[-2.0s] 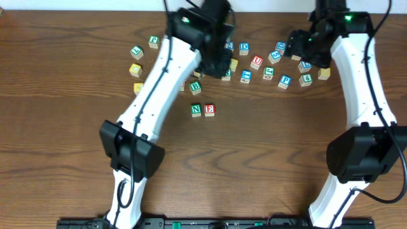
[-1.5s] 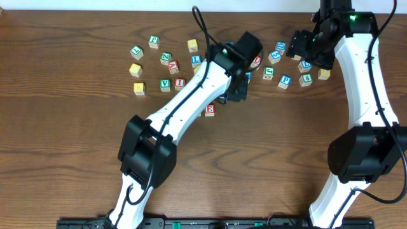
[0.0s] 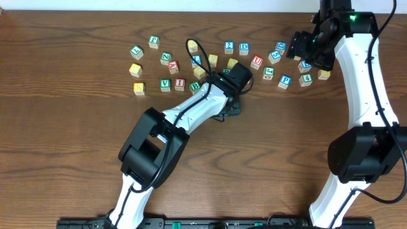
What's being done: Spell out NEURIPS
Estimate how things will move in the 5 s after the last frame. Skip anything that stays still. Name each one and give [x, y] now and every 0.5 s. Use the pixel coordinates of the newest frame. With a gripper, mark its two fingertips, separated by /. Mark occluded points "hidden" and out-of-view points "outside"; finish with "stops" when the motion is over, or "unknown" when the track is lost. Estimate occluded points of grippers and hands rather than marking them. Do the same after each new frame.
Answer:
robot's left gripper: [216, 109]/[230, 108] [217, 107]/[231, 106] [201, 75]/[227, 75] [153, 73]/[176, 71] [145, 72]/[168, 68] stops
robot's right gripper: [288, 54]/[312, 62] [288, 54]/[312, 62] [275, 56]/[298, 63] [236, 91]/[247, 91] [230, 96]/[240, 97] [230, 103]/[239, 103] [228, 104]/[238, 104] [227, 104]/[237, 105] [227, 105]/[237, 105] [224, 106]/[234, 106] [224, 108]/[236, 108]

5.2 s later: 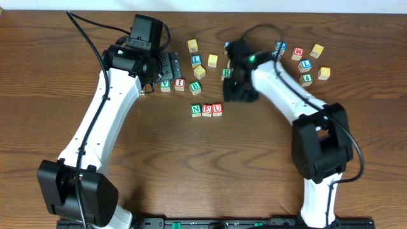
green R block: [226, 74] [226, 74] [226, 74] [226, 75] [226, 75] [229, 77] [239, 85] [233, 103] [232, 105] [230, 108] [229, 109]
robot's left gripper: [141, 73]/[173, 68] [141, 73]/[173, 68] [128, 72]/[159, 64] stops
robot's right gripper: [226, 97]/[240, 98] [241, 60]/[258, 62] [221, 61]/[235, 62] [221, 70]/[235, 71] [223, 72]/[231, 72] [226, 75]/[232, 75] [236, 82]/[242, 82] [230, 101]/[236, 100] [228, 105]/[234, 104] [224, 108]/[234, 107] [222, 107]/[232, 107]

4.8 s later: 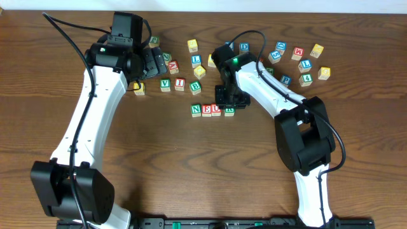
robot's left gripper: [126, 73]/[157, 64] [126, 73]/[157, 64] [126, 73]/[157, 64] [126, 73]/[157, 64] [126, 73]/[157, 64] [126, 73]/[157, 64] [126, 73]/[157, 64] [126, 73]/[157, 64] [126, 73]/[157, 64] [140, 77]/[170, 71] [162, 78]/[187, 75]
robot's right gripper: [223, 108]/[233, 108] [221, 102]/[232, 102] [221, 89]/[234, 89] [225, 80]/[240, 79] [221, 64]/[239, 63] [247, 42]/[266, 43] [280, 40]/[299, 44] [272, 42]/[292, 46] [266, 43]/[287, 47] [265, 44]/[286, 48] [265, 47]/[286, 50]

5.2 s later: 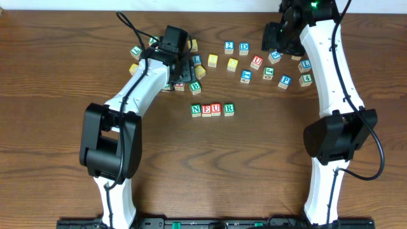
robot's left gripper: [166, 75]/[188, 74] [173, 78]/[191, 78] [175, 80]/[188, 79] [175, 80]/[188, 80] [175, 82]/[188, 81] [176, 82]/[186, 81] [177, 81]/[185, 80] [196, 70]/[204, 70] [242, 100]/[251, 102] [239, 108]/[247, 108] [236, 107]/[245, 107]
robot's right gripper: [265, 47]/[286, 50] [265, 47]/[286, 50] [265, 47]/[286, 50] [265, 47]/[286, 50] [265, 47]/[286, 50] [265, 47]/[286, 51] [265, 47]/[287, 51] [267, 46]/[290, 51] [304, 44]/[327, 53] [305, 47]/[328, 55] [303, 47]/[326, 56]

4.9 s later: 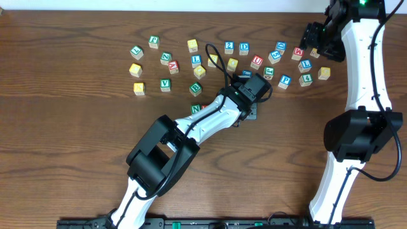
robot's left gripper: [237, 107]/[245, 107] [236, 106]/[244, 106] [233, 106]/[245, 106] [233, 105]/[245, 105] [233, 86]/[247, 88] [178, 81]/[193, 81] [156, 75]/[172, 74] stops
robot's right gripper: [303, 47]/[326, 56] [303, 48]/[327, 56] [303, 49]/[327, 57] [303, 49]/[327, 57] [300, 55]/[324, 62] [266, 86]/[288, 87] [258, 102]/[273, 102] [251, 105]/[262, 105] [248, 104]/[259, 104] [247, 109]/[259, 109] [244, 107]/[255, 107]

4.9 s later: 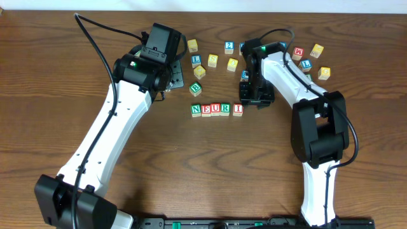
robot's right gripper: [245, 107]/[256, 107] [239, 109]/[251, 109] [238, 109]/[251, 109] [240, 101]/[253, 101] [237, 83]/[252, 83] [237, 81]/[252, 81] [234, 67]/[251, 67] [233, 57]/[251, 57] [234, 47]/[253, 48] [266, 48]/[286, 52] [282, 54]/[301, 60]

